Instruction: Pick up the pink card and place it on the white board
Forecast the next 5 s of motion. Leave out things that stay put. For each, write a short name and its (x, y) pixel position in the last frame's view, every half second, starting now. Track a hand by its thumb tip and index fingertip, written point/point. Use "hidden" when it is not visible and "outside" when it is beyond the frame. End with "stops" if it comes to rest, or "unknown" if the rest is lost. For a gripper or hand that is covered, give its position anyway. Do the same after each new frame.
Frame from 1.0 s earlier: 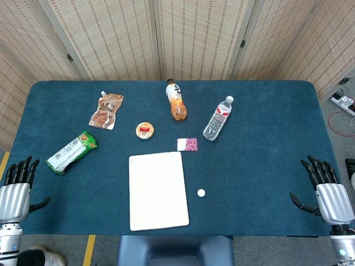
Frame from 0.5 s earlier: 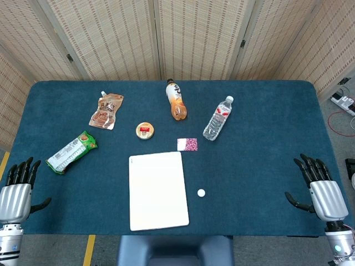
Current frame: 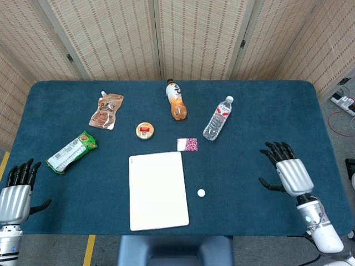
pink patterned card: (187, 145) (187, 145) (187, 145) (187, 145) (187, 145) (187, 145) (187, 146) (180, 147) (170, 171) (168, 176) (168, 176)
left robot hand: (51, 200)/(41, 162) (44, 203)/(32, 166) (40, 206)/(28, 168) stops
right robot hand: (259, 178)/(260, 150) (212, 158)/(210, 134) (193, 154)/(189, 132) (191, 154)/(185, 132) (190, 154)/(181, 134) (190, 154)/(182, 134) (189, 153)/(183, 131) (184, 155)/(177, 130) (174, 177)/(163, 158) (174, 183)/(156, 161) (197, 189)/(185, 170)

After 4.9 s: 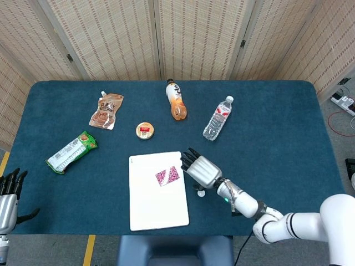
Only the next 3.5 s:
small white disc: (201, 193) (201, 193) (201, 193) (201, 193) (201, 193) (201, 193) (193, 185) hidden
right robot hand: (194, 186)/(181, 167) (209, 199)/(197, 180) (206, 200)/(195, 182) (204, 199)/(194, 184) (204, 197)/(194, 185) (204, 196)/(192, 185) (196, 188)/(183, 177) (173, 180)/(161, 170)

